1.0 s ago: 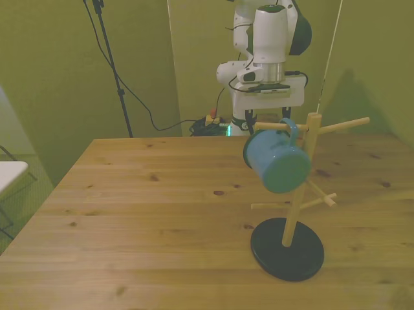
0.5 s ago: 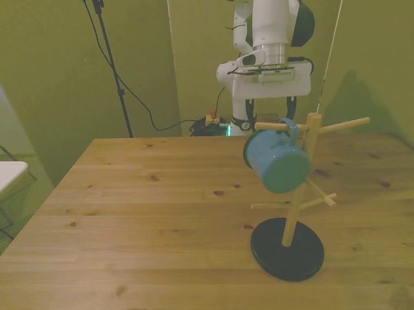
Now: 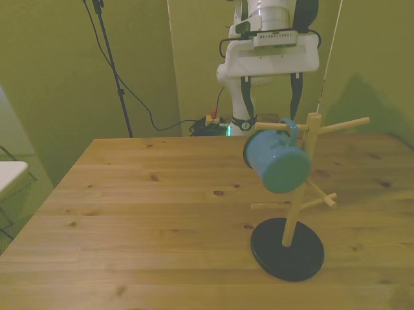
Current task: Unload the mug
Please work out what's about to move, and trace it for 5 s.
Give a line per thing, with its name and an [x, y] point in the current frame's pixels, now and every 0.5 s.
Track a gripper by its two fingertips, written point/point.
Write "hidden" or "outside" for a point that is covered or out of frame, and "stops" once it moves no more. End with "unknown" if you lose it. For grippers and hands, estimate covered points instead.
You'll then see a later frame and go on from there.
blue enamel mug: [277, 159] [277, 159] [277, 159] [277, 159] [277, 158] [276, 157] [276, 156] [278, 159] [280, 157] [273, 149] [256, 139]
gripper: [256, 122]/[292, 119] [238, 111]/[277, 109] [220, 120]/[261, 117] [221, 141]/[264, 137] [226, 156]/[272, 151] [229, 172]/[278, 167] [234, 173]/[283, 168] [246, 172]/[274, 169] [255, 169]/[263, 168] [251, 163]/[251, 163] [235, 150]/[235, 150]

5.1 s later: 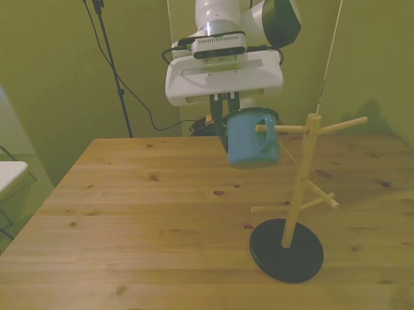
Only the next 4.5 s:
blue enamel mug: [252, 138] [202, 142] [229, 154] [239, 162] [244, 168] [246, 174] [245, 177] stops
gripper: [229, 149]/[229, 149] [182, 152]/[182, 152] [208, 166]/[208, 166] [237, 165]/[237, 165] [242, 169]/[242, 169] [231, 177]/[231, 177] [231, 179]/[231, 179] [232, 179]/[232, 179] [225, 174]/[237, 174] [229, 153]/[257, 151]

